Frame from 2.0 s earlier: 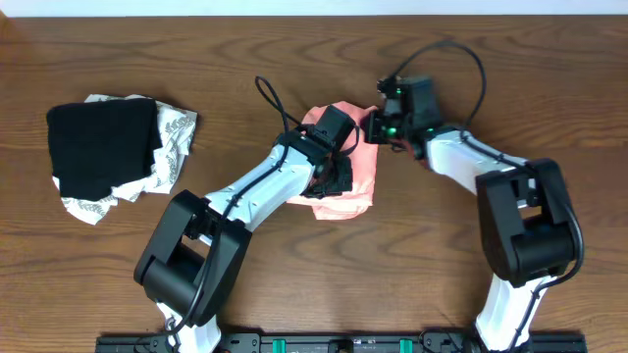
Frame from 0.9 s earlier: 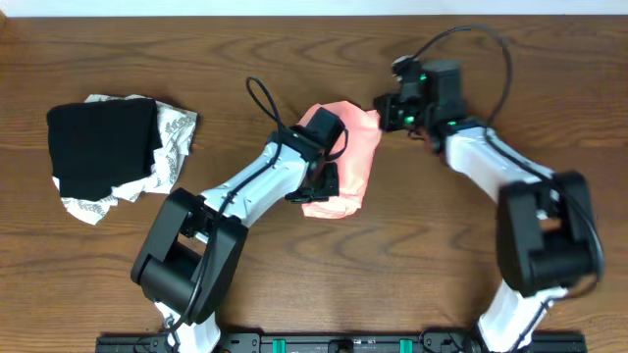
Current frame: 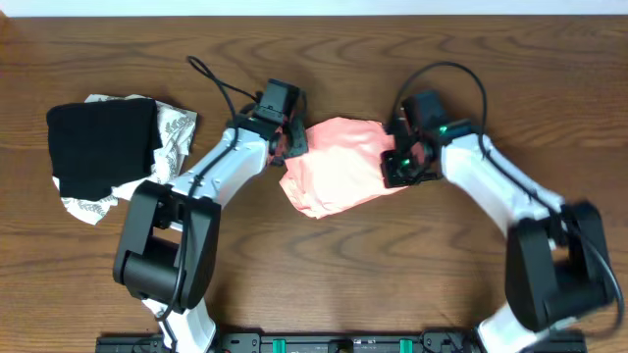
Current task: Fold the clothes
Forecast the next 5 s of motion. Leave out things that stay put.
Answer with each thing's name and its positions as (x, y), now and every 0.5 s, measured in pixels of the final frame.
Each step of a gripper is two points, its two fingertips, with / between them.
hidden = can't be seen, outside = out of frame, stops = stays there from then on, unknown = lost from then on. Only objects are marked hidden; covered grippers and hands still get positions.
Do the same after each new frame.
pink folded garment: (343, 167) (346, 167) (347, 166) (339, 170) (345, 170) (343, 176) (336, 181) (333, 181) (334, 181) stops
robot's left gripper: (288, 141)/(297, 140) (301, 183)/(311, 182) (318, 177)/(329, 178) (279, 137)/(292, 136) (290, 168)/(304, 166) (310, 165)/(323, 163) (275, 146)/(291, 142) (260, 160)/(288, 143) (283, 193)/(306, 173) (310, 198)/(332, 183) (313, 187)/(322, 182)
robot's right gripper: (385, 178)/(385, 178) (392, 124)/(395, 123) (374, 167)/(374, 167) (355, 216)/(355, 216) (382, 138)/(384, 138) (387, 174)/(387, 174) (365, 201)/(365, 201) (366, 153)/(396, 148) (367, 153)/(394, 150) (364, 155)/(383, 152) (365, 155)/(382, 153)

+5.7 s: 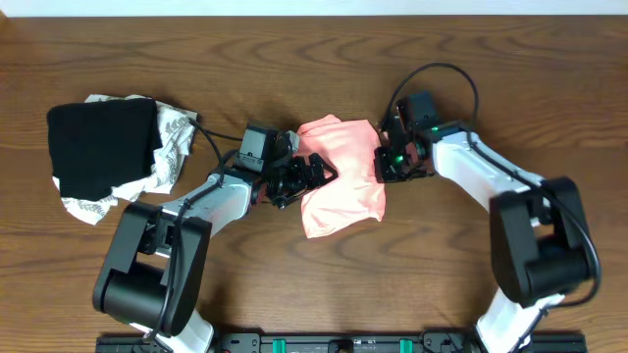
pink folded garment: (341, 176) (340, 176) (339, 175) (339, 175) (339, 174) (334, 166) (256, 93) (143, 54) (135, 107) (105, 108) (95, 119)
robot's left gripper: (308, 187)/(336, 176) (283, 177)/(310, 161) (288, 181)/(313, 168) (312, 184)/(334, 172) (325, 182)/(327, 181) (327, 169)/(328, 169) (251, 83)/(251, 83) (113, 36)/(113, 36) (119, 107)/(119, 107) (81, 116)/(82, 116) (47, 115)/(48, 114)
robot's right gripper: (377, 173)/(377, 173) (374, 176)/(374, 176) (374, 177)/(374, 177) (373, 176)/(373, 176) (370, 178)/(370, 178) (393, 159)/(393, 159) (422, 144)/(422, 144) (416, 149)/(416, 149) (412, 156)/(412, 156) stops

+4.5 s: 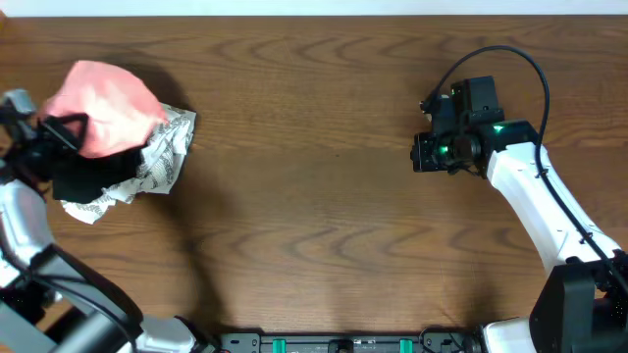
pink folded garment: (103, 108) (95, 120) (87, 132) (83, 137) stops
robot's left gripper: (75, 114)/(75, 113) (47, 116)/(48, 115) (71, 153)/(94, 124) (37, 172)/(69, 135) (115, 181)/(162, 170) (96, 148)/(174, 164) stops
robot's right gripper: (412, 155)/(412, 155) (413, 155)/(413, 155) (413, 155)/(413, 155) (413, 152)/(413, 152) (409, 120)/(422, 115) (450, 108)/(516, 85) (456, 148)/(520, 130) (439, 163)/(498, 135) (472, 171)/(541, 152) (461, 213)/(521, 202) (445, 221)/(497, 212)

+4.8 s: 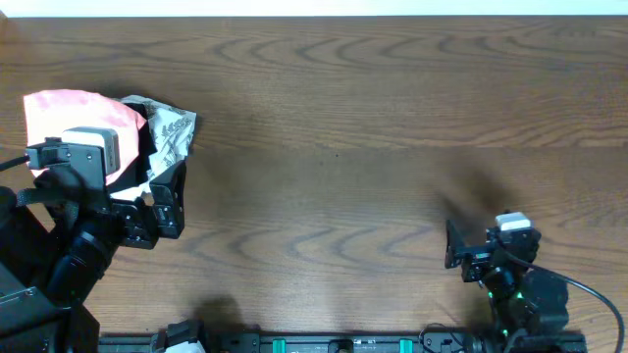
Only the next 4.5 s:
robot's left gripper: (97, 150)/(172, 163) (97, 150)/(172, 163) (97, 150)/(172, 163) (101, 149)/(178, 167) (162, 155)/(223, 186) (174, 195)/(230, 217) (179, 199)/(232, 217) (182, 200)/(234, 218) stops

